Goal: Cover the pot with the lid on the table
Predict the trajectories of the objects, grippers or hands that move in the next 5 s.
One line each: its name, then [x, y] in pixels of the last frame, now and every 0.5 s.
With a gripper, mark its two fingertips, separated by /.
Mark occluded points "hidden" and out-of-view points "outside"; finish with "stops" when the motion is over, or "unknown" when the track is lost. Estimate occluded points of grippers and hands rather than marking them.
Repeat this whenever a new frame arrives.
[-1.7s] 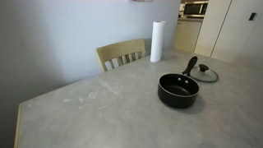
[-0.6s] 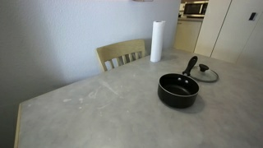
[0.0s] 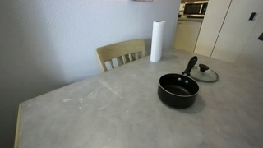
black robot gripper: [260, 39]/[261, 44] [251, 35]/[261, 40] [242, 31]/[261, 37] [237, 37]/[258, 40] [236, 45]/[252, 44] [231, 51]/[242, 49] [229, 53]/[240, 50] [220, 62]/[235, 59] [209, 63]/[224, 62] [202, 65]/[218, 64] [201, 67]/[214, 67]

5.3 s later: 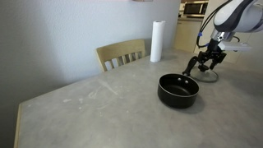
glass pot lid with black knob: [204, 73] [205, 73] [207, 68] [215, 51] [210, 50] [206, 49] [202, 49] [197, 54] [193, 59] [187, 65] [179, 74]
black robot gripper: [200, 68]/[211, 69] [203, 69]/[208, 68] [205, 64]/[211, 64] [214, 47]/[220, 46] [210, 45]/[216, 44] [206, 44]/[212, 42] [202, 43]/[208, 42] [197, 49]/[203, 47] [192, 54]/[198, 52] [185, 60]/[192, 59] [177, 68]/[184, 67]

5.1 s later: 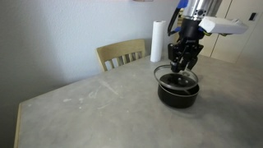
glass pot lid with black knob: [176, 76] [162, 92] [159, 88] [171, 84] [182, 83] [181, 84] [178, 84] [184, 84] [183, 80] [179, 81] [177, 84]
black robot gripper: [175, 71]/[182, 69] [160, 86]/[168, 84] [157, 83]/[166, 81] [169, 78]/[178, 77] [180, 77]/[189, 76] [179, 79]/[188, 77] [177, 79]/[186, 78] [182, 78]/[191, 77] [181, 74]/[189, 73] [176, 75]/[185, 74] [174, 77]/[183, 77]

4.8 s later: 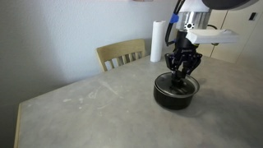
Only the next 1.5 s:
black robot gripper: [174, 77]/[183, 76] [173, 78]/[182, 77] [170, 78]/[183, 77] [167, 78]/[185, 78]

